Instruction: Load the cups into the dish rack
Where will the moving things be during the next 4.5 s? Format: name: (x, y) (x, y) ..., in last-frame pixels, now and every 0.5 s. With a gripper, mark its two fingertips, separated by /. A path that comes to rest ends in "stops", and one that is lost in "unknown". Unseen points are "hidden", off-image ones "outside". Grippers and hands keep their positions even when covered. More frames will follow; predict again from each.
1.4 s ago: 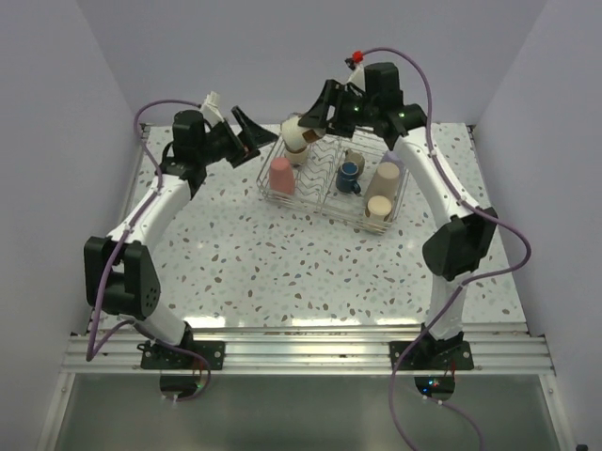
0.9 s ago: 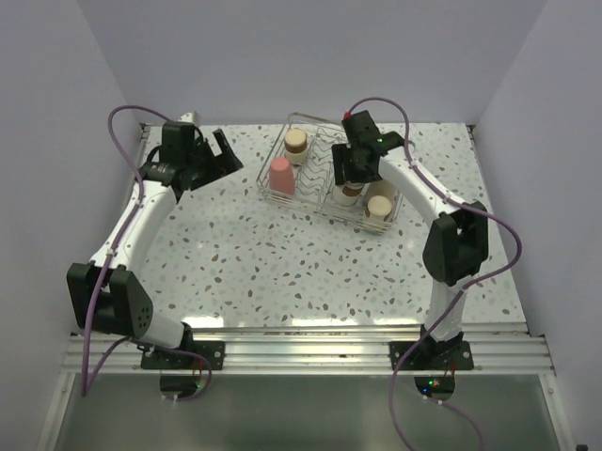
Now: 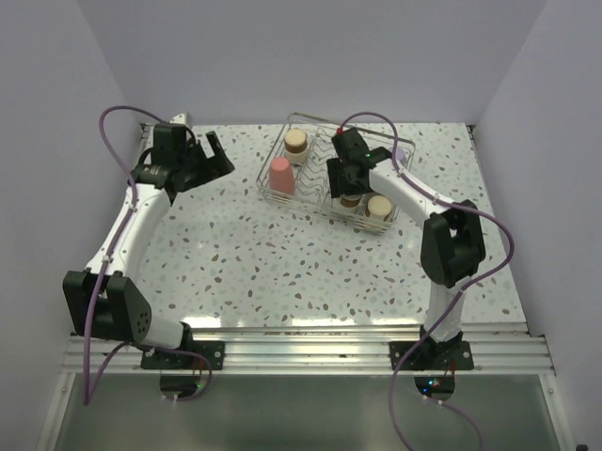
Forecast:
robot's left gripper: (203, 179)/(232, 167) (197, 179)/(226, 166) (194, 182)/(224, 170) (187, 185)/(218, 172) (194, 208)/(225, 196) (187, 211)/(218, 199) (178, 219)/(210, 209) (177, 229)/(209, 224) (182, 219)/(214, 219) (181, 215)/(213, 215)
robot's right gripper: (339, 195)/(362, 191) (334, 195)/(360, 191) (328, 186)/(359, 182) (335, 158)/(369, 154) (379, 193)/(413, 192) (416, 233)/(445, 234) (420, 252)/(450, 248) (419, 250)/(452, 247) stops

